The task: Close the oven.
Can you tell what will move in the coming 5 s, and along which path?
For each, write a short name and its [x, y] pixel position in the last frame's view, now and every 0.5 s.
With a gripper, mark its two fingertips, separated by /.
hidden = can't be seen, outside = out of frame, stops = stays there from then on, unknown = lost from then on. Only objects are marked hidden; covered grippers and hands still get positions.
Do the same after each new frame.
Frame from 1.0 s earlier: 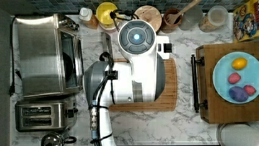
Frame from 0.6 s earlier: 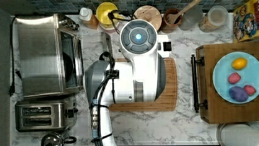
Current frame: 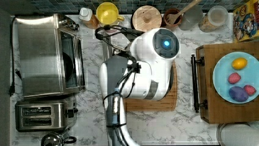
glass toaster oven door with metal handle: [98, 61] [98, 61] [98, 61] [98, 61] [98, 61] [98, 61] [98, 61] [98, 61] [97, 61] [95, 61] [91, 60]
gripper: [127, 58]/[123, 57] [131, 65]/[128, 65] [130, 67]/[127, 67] [127, 60]/[125, 59] [125, 62]/[122, 61] [120, 62]/[118, 61] [115, 64]/[112, 63] [114, 66]/[112, 65] [113, 65]/[110, 65] [109, 64]/[107, 64] [102, 63]/[99, 63]

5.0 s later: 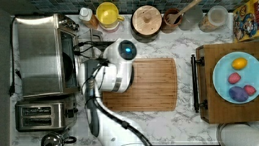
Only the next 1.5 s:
glass toaster oven door with metal handle: [91, 60] [89, 60] [83, 59] [74, 59]
gripper: [102, 63]/[99, 63] [98, 62]/[95, 62] [92, 61]/[89, 61] [76, 60]/[72, 61]

